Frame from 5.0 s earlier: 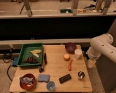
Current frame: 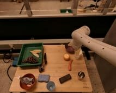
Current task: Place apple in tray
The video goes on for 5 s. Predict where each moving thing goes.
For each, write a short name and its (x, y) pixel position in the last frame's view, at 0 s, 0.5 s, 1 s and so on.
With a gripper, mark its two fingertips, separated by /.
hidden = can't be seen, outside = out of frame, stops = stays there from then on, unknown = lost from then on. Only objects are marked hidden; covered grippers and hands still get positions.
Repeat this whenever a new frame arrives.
robot's right gripper: (77, 55)/(68, 46) (75, 56)/(67, 47) (74, 57)/(65, 48) (72, 57)/(63, 49) (72, 57)/(63, 49) (71, 57)/(62, 50) (71, 58)/(62, 50) (71, 58)/(61, 51) (71, 59)/(61, 52) (70, 59)/(60, 53) (69, 60)/(60, 54)

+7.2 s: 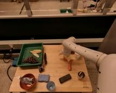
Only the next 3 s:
robot's right gripper: (68, 61)/(58, 56) (68, 62)/(58, 56) (68, 61)/(59, 56) (69, 61)/(59, 55) (69, 60)/(60, 55) (69, 60)/(60, 55) (67, 60)/(63, 57)

